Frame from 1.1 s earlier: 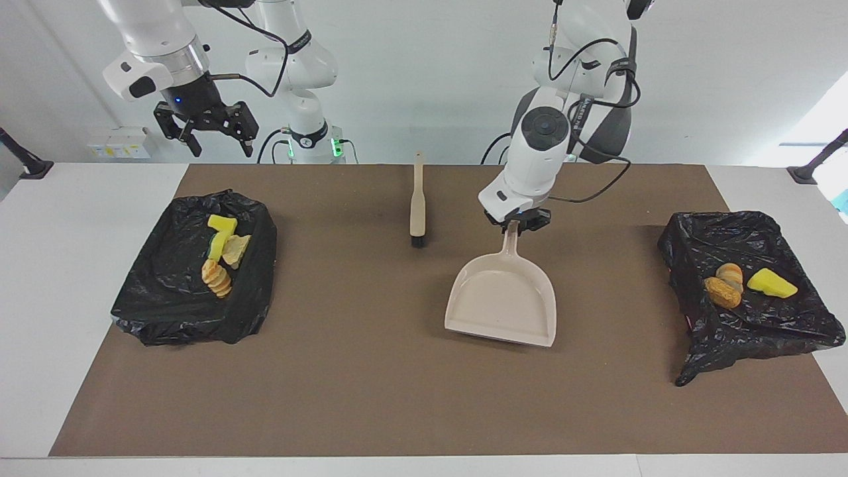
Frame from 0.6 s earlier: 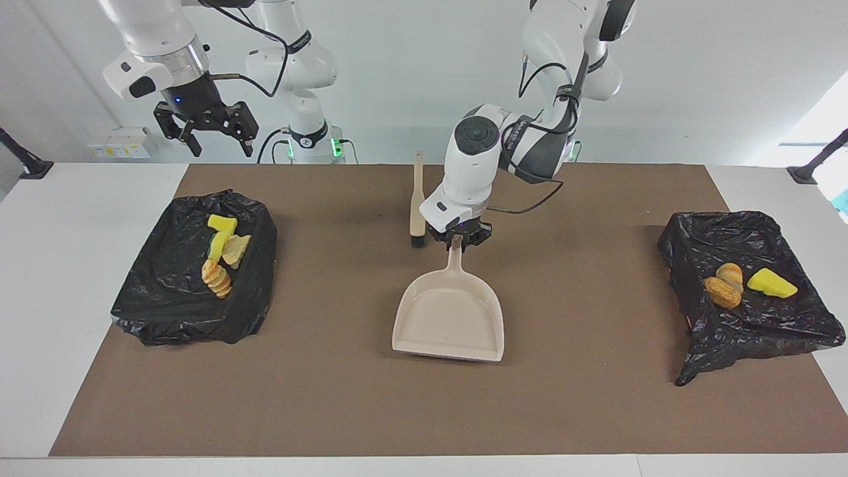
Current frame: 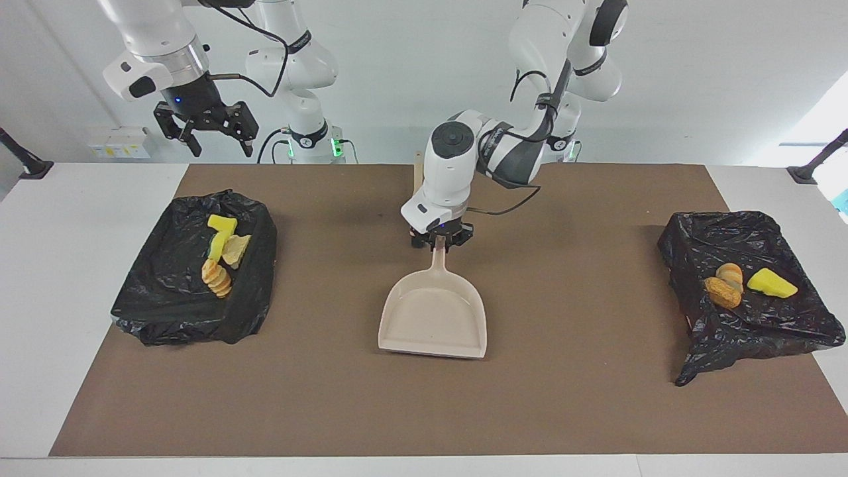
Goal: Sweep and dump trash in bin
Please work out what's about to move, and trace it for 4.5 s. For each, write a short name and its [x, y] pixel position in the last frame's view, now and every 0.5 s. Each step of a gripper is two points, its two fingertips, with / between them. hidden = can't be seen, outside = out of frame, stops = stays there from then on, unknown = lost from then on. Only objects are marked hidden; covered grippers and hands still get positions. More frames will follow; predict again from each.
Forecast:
beige dustpan: [433, 310] [414, 313] stops
robot's left gripper: [415, 254]/[427, 255] [418, 259]/[454, 260] [485, 267]/[526, 267] [588, 250]/[633, 254] [647, 211]/[694, 218] [654, 184]/[702, 190] [651, 175]/[698, 180] [662, 172]/[708, 174] stops

